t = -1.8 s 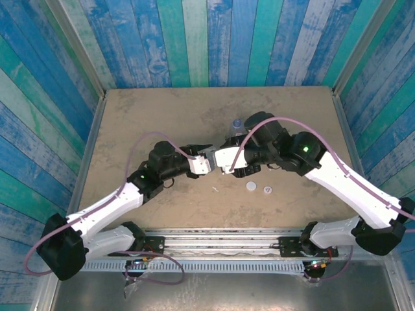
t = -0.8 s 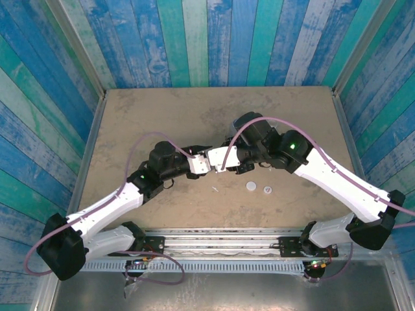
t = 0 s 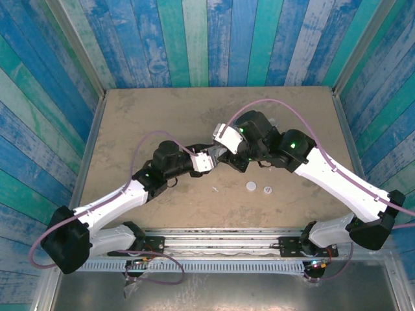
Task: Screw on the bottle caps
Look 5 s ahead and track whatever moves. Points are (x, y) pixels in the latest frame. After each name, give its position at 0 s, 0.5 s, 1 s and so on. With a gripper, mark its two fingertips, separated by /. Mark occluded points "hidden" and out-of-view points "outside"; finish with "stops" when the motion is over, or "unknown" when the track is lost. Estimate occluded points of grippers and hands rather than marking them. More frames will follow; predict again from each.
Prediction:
clear bottle with green label: (210, 155) (211, 156) (212, 155) (213, 156) (215, 160) (216, 162) (217, 162) (211, 156) hidden hidden hidden
large white cap: (222, 152) (218, 149) (216, 145) (215, 146) (216, 150) (216, 151) (217, 150) (212, 144) hidden hidden hidden
robot's left gripper: (214, 146)/(218, 160) (214, 148)/(220, 162) (218, 148)/(223, 162) (218, 147)/(224, 164) (219, 149)/(224, 164) (220, 147)/(225, 162) (221, 150)/(224, 160) (215, 146)/(220, 155) (191, 129)/(200, 132) (175, 115)/(184, 115) (174, 110)/(183, 110)
robot's right gripper: (219, 159)/(223, 149) (218, 158)/(227, 135) (212, 154)/(219, 137) (212, 152)/(215, 142) (213, 156)/(216, 146) (213, 158)/(216, 148) (214, 157)/(217, 147) (215, 155)/(225, 134) (215, 158)/(228, 135) stops

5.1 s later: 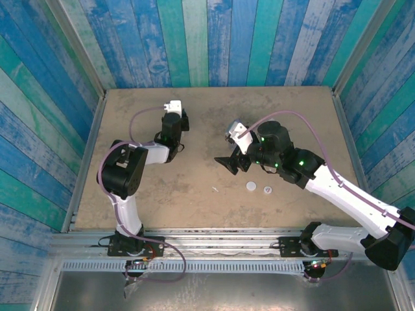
clear bottle with blue neck ring: (236, 135) (236, 135) (236, 135) (236, 135) (236, 135) (236, 135) (236, 135) (236, 136) (236, 137) (235, 138) (236, 148)
robot's left gripper: (174, 110)/(183, 110) (174, 111)/(183, 111) (172, 112)/(185, 112) (169, 116)/(190, 116) (162, 114)/(183, 114) (194, 115)/(214, 125) (222, 120)/(237, 134) (230, 117)/(243, 133) (235, 125)/(243, 135) (237, 128)/(243, 136) (239, 144)/(244, 154)
robot's right gripper: (216, 158)/(229, 136) (216, 157)/(230, 136) (216, 157)/(230, 136) (221, 152)/(238, 132) (235, 141)/(257, 127) (251, 141)/(274, 129) (249, 146)/(270, 134) (248, 147)/(269, 134) (248, 146)/(270, 134) (247, 146)/(268, 135) (238, 145)/(250, 136)

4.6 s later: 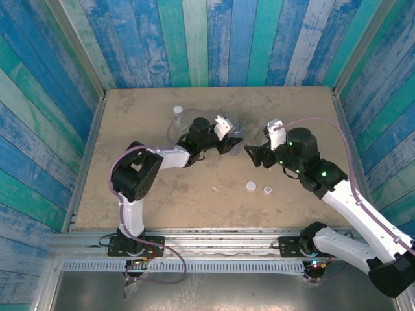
clear bottle with blue neck ring: (235, 138) (236, 150) (236, 153) (235, 154) (234, 152) (232, 152) (231, 155) (228, 155) (226, 155) stops
robot's left gripper: (235, 131)/(242, 140) (239, 143)/(244, 153) (238, 145)/(243, 156) (238, 144)/(243, 156) (236, 142)/(242, 157) (237, 141)/(242, 152) (235, 146)/(239, 157) (230, 148)/(235, 159) (227, 149)/(233, 160) stops
robot's right gripper: (246, 147)/(264, 136) (236, 144)/(247, 136) (235, 143)/(242, 137) (235, 142)/(239, 138) (237, 136)/(242, 132) (237, 135)/(241, 132) (240, 139)/(257, 128) (261, 175)/(280, 171) (265, 189)/(277, 188) (264, 189)/(273, 188) (264, 190)/(272, 189)

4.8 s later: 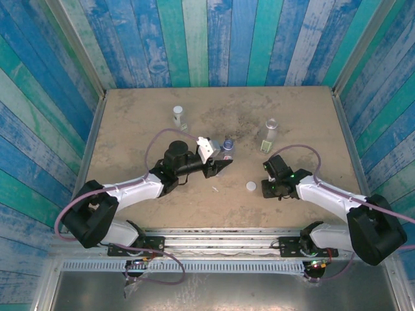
clear bottle with blue neck ring: (225, 156) (224, 157) (220, 162) (221, 163) (224, 164) (224, 165) (225, 167) (226, 170) (226, 173) stops
small white printed cap: hidden hidden hidden (244, 155) (237, 153) (233, 154) (231, 156) (231, 158) (232, 160) stops
robot's left gripper: (226, 150)/(232, 161) (226, 151)/(231, 162) (221, 155)/(227, 166) (221, 155)/(227, 166) (228, 156)/(233, 167) (229, 159)/(233, 170) (230, 160)/(233, 171) (231, 161)/(234, 171) (231, 165)/(233, 174) (230, 168)/(232, 177) (230, 168)/(233, 177)
robot's right gripper: (264, 190)/(273, 189) (264, 189)/(271, 189) (260, 179)/(267, 178) (246, 157)/(252, 155) (235, 152)/(241, 151) (232, 154)/(238, 152) (228, 155)/(234, 153) (230, 157)/(236, 154) (230, 159)/(236, 157) (229, 163)/(235, 161) (228, 163)/(235, 160)

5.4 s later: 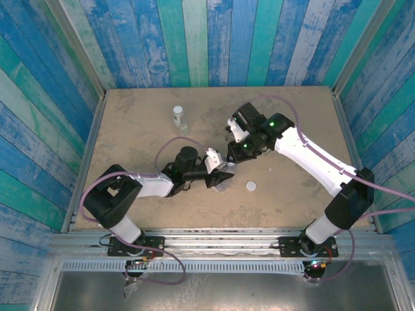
clear bottle with blue neck ring: (225, 175) (225, 172) (226, 173) (227, 175) (227, 176) (226, 176) (226, 176) (225, 165) (226, 162) (226, 168) (224, 174)
small white printed cap: (231, 161) (231, 160) (232, 159) (234, 161) (235, 163) (234, 163) (234, 163) (235, 154) (236, 150) (235, 157) (233, 163)
robot's left gripper: (229, 166)/(233, 174) (229, 163)/(232, 172) (230, 164)/(233, 173) (232, 170)/(233, 179) (232, 170)/(234, 180) (232, 170)/(233, 180) (232, 170)/(233, 180) (230, 157)/(233, 166) (234, 150)/(238, 160) (232, 163)/(234, 174) (231, 168)/(233, 179)
robot's right gripper: (228, 160)/(234, 158) (226, 162)/(240, 159) (232, 157)/(244, 150) (239, 175)/(240, 155) (237, 173)/(236, 159) (235, 169)/(234, 159) (234, 167)/(234, 160) (233, 155)/(237, 151) (232, 155)/(245, 150) (241, 162)/(244, 149) (235, 170)/(235, 160)

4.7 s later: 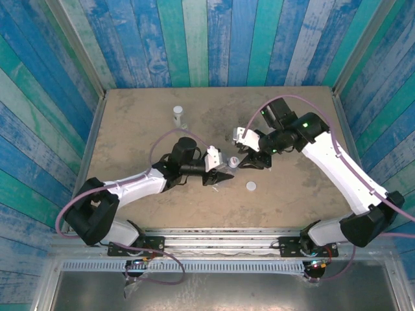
clear bottle with blue neck ring: (226, 172) (223, 174) (223, 174) (224, 173) (224, 168) (224, 168) (224, 168) (223, 171) (222, 172) (222, 172) (220, 162)
small white printed cap: (234, 161) (232, 165) (232, 165) (233, 163) (233, 157) (233, 157) (233, 158) (232, 162) (231, 163) (231, 163) (231, 153)
robot's left gripper: (232, 166)/(233, 177) (231, 169)/(232, 179) (231, 169)/(232, 180) (231, 169)/(232, 180) (231, 161)/(234, 171) (232, 154)/(236, 164) (229, 163)/(231, 174) (229, 166)/(231, 177) (229, 167)/(231, 178) (229, 167)/(231, 178) (224, 154)/(229, 164)
robot's right gripper: (239, 166)/(240, 154) (233, 169)/(233, 161) (234, 168)/(234, 158) (233, 169)/(232, 161) (231, 161)/(234, 155) (231, 153)/(239, 149) (240, 166)/(242, 151) (232, 168)/(231, 158) (231, 167)/(231, 159) (231, 167)/(231, 160) (230, 152)/(235, 148)

